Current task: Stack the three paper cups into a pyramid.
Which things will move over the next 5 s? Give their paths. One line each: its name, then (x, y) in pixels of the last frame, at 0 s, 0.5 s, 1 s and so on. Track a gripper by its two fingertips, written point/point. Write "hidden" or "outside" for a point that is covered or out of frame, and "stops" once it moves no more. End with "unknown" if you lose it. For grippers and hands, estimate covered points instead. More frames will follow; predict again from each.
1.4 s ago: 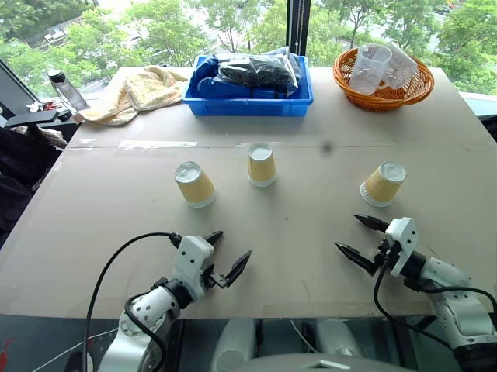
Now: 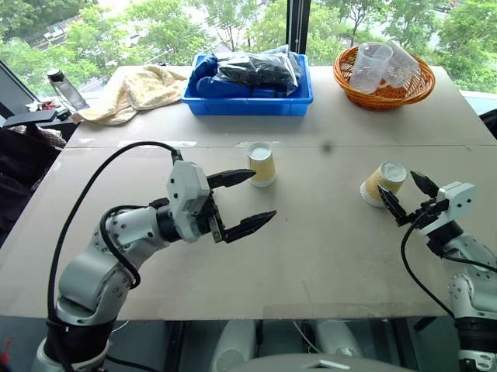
yellow paper cup: (382, 184) (381, 184) (351, 209) (335, 225) stops
yellow paper cup: (262, 164) (262, 164) (262, 164) (262, 164) (262, 164) (262, 164) (262, 164) (264, 166) (290, 219) stops
left gripper: (256, 172)/(276, 212) (255, 179)/(273, 221) (249, 180)/(265, 223) (248, 182)/(263, 224) (245, 183)/(263, 219) (243, 162)/(269, 185) (251, 144)/(282, 157) (253, 147)/(280, 153) (301, 195)/(311, 222) (304, 194)/(317, 227) (276, 152)/(301, 184)
right gripper: (409, 170)/(377, 184) (399, 170)/(373, 178) (364, 193)/(345, 207) (344, 202)/(325, 230) (345, 179)/(324, 214) (348, 171)/(326, 207) (356, 168)/(333, 203) (357, 168)/(335, 204) (366, 200)/(353, 239) (369, 202)/(355, 241) (367, 197)/(355, 237)

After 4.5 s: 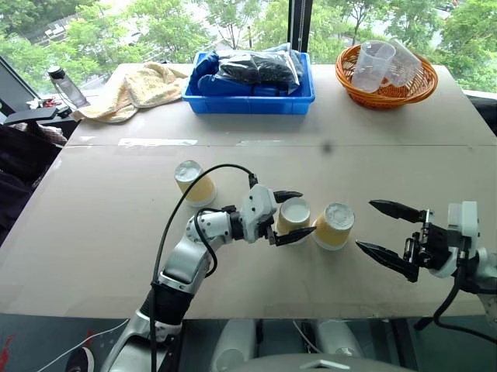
yellow paper cup: (195, 184) (195, 184) (200, 181) (199, 180) (208, 177) (253, 170) (311, 177) (324, 191) (330, 196) (327, 199) (324, 201)
left gripper: (304, 194)/(317, 227) (276, 152)/(301, 184) (138, 176)/(179, 178) (166, 174)/(202, 180) (194, 169)/(225, 179) (241, 160)/(267, 174) (301, 161)/(322, 185) (317, 173)/(335, 201) (325, 166)/(340, 203) (297, 125)/(316, 167) (249, 139)/(272, 170)
right gripper: (369, 202)/(355, 241) (367, 197)/(355, 237) (357, 183)/(346, 226) (356, 186)/(344, 227) (356, 187)/(345, 229) (364, 188)/(352, 228) (372, 193)/(358, 231) (379, 197)/(362, 235) (382, 196)/(364, 234) (384, 195)/(366, 232) (388, 198)/(370, 233)

